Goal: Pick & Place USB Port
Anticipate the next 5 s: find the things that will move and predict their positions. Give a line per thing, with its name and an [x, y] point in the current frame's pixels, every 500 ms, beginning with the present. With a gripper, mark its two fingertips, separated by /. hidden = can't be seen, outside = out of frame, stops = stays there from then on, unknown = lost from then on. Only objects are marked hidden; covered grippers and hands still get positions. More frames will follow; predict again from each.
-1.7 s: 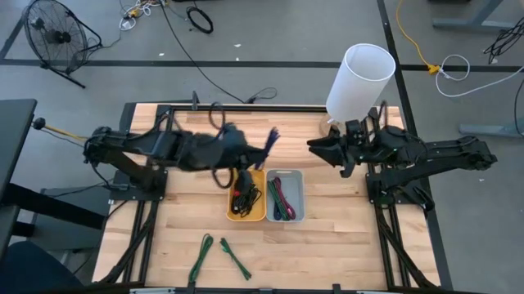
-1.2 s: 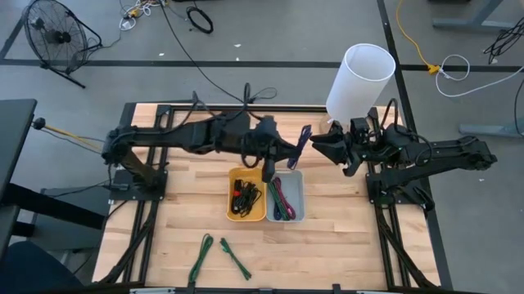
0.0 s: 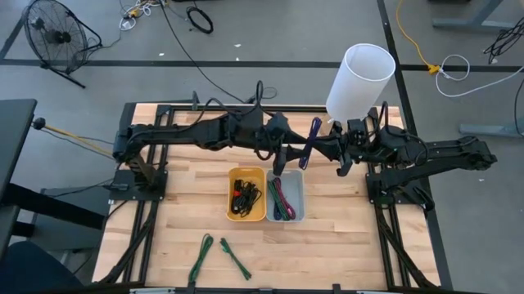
purple coiled cable: [310, 143] [297, 161] [284, 180] [284, 194] [286, 198] stops
green coiled cable: [201, 257] [201, 257] [201, 257] [201, 257] [201, 257] [201, 257] [201, 257] [201, 257] [201, 257] [201, 257] [216, 238]
robot's left gripper: [308, 143]/[309, 153] [284, 128]/[287, 144] [265, 136]/[268, 151] [262, 137]/[264, 152] [254, 147]/[258, 160] [219, 181]/[228, 191] [193, 232]/[207, 239] [197, 263]/[211, 270] [197, 271]/[210, 278] [198, 270]/[199, 271] [201, 268]/[201, 269]
robot's right gripper: [307, 141]/[307, 141] [296, 158]/[296, 157] [282, 178]/[282, 178] [282, 193]/[283, 193] [279, 197]/[285, 193] [272, 196]/[276, 191] [273, 199]/[273, 194] [274, 201]/[272, 196] [276, 203]/[273, 198] [275, 201]/[273, 196] [274, 197]/[272, 192]

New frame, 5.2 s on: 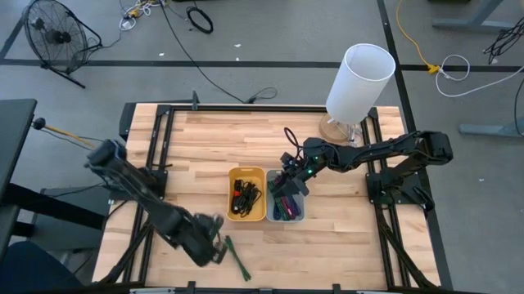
green coiled cable: [216, 238] [235, 179] [260, 155] [267, 150] [272, 147] [279, 149] [279, 148] [276, 159] [282, 174] [289, 187] [286, 194]
robot's left gripper: [207, 255]/[207, 255] [238, 194]/[238, 194] [261, 174]/[261, 174] [268, 168]/[268, 168] [273, 165]/[273, 165] [283, 165]/[283, 165] [283, 166]/[283, 167] [271, 167]/[272, 173] [248, 155]/[250, 162] stops
robot's right gripper: [274, 196]/[272, 192] [272, 190]/[267, 186] [275, 169]/[268, 165] [282, 150]/[274, 144] [280, 148]/[274, 141] [276, 152]/[271, 146] [274, 150]/[273, 150] [271, 157]/[271, 157] [278, 188]/[278, 188] [285, 188]/[286, 188] [284, 199]/[286, 198]

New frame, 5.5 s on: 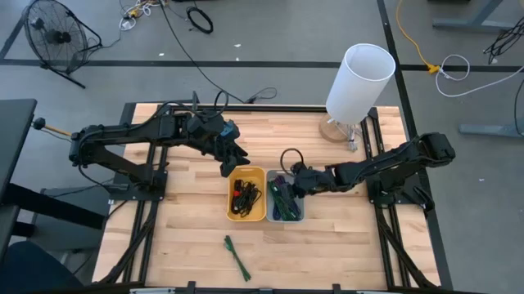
green coiled cable: [237, 258] [237, 258] [237, 258] [237, 258] [237, 258] [237, 258] [237, 258] [237, 258] [238, 259] [241, 249] [244, 236]
robot's left gripper: [247, 156]/[249, 163] [247, 157]/[249, 164] [248, 157]/[250, 164] [232, 184]/[233, 190] [221, 206]/[221, 216] [232, 233]/[227, 242] [242, 249]/[236, 256] [239, 253]/[235, 258] [237, 257]/[234, 260] [227, 259]/[227, 259] [229, 247]/[229, 247]
robot's right gripper: [277, 192]/[283, 191] [261, 173]/[260, 170] [263, 163]/[261, 159] [263, 163]/[261, 159] [263, 164]/[261, 160] [264, 168]/[261, 164] [266, 172]/[262, 169] stops

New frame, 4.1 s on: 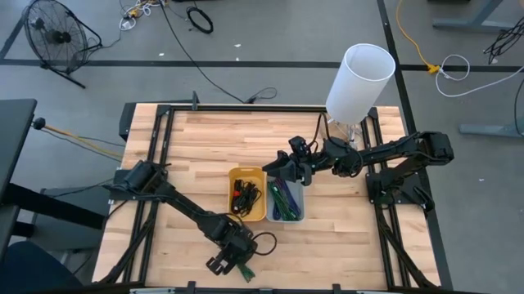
green coiled cable: [238, 260] [242, 247] [245, 234] [251, 211] [258, 180] [265, 150] [272, 146] [274, 148] [273, 159] [273, 173] [278, 185]
robot's left gripper: [233, 260]/[232, 261] [226, 256]/[226, 256] [231, 241]/[231, 241] [240, 188]/[240, 188] [243, 144]/[243, 144] [257, 154]/[257, 154] [262, 152]/[262, 152] [267, 152]/[267, 152] [265, 152]/[266, 153] [262, 151]/[262, 152] [260, 151]/[261, 153]
robot's right gripper: [267, 173]/[263, 170] [267, 174]/[263, 170] [268, 175]/[263, 171] [267, 174]/[262, 169] [266, 170]/[262, 165] [267, 166]/[263, 160] [279, 148]/[273, 141] [276, 142]/[272, 137] [270, 145]/[269, 145] [268, 163]/[268, 163] [283, 174]/[283, 174]

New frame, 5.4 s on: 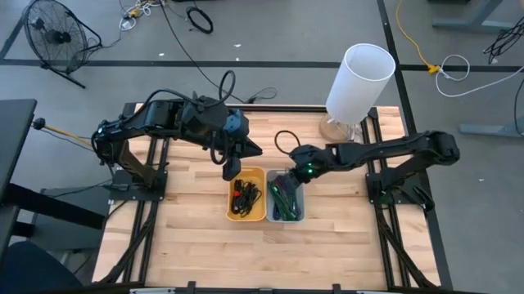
robot's left gripper: [261, 151]/[261, 153] [261, 151]/[261, 153] [261, 151]/[261, 153] [262, 151]/[262, 153] [262, 151]/[262, 153] [262, 151]/[262, 153] [253, 144]/[253, 146] [215, 142]/[216, 144] [199, 148]/[199, 150] [199, 153]/[199, 154] [199, 152]/[199, 153]
robot's right gripper: [285, 181]/[285, 181] [283, 189]/[283, 189] [280, 189]/[281, 188] [277, 190]/[284, 185] [275, 187]/[283, 182] [269, 178]/[274, 174] [291, 168]/[281, 157] [332, 165]/[324, 151] [326, 162]/[324, 151] [329, 168]/[325, 159] [325, 166]/[323, 159]

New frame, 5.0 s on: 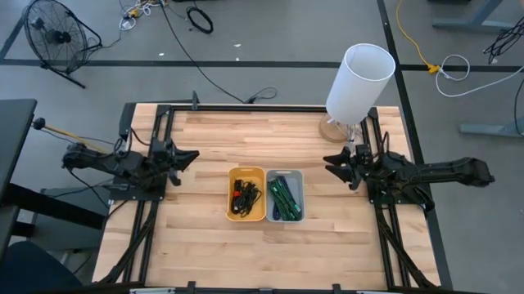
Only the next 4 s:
robot's left gripper: [199, 152]/[199, 153] [203, 158]/[204, 159] [203, 157]/[203, 158] [203, 157]/[203, 158] [200, 146]/[201, 147] [200, 146]/[201, 147] [204, 156]/[205, 158] stops
robot's right gripper: [325, 166]/[323, 159] [325, 169]/[322, 161] [325, 169]/[322, 161] [330, 168]/[327, 160] [340, 163]/[335, 155] [337, 165]/[332, 157] stops

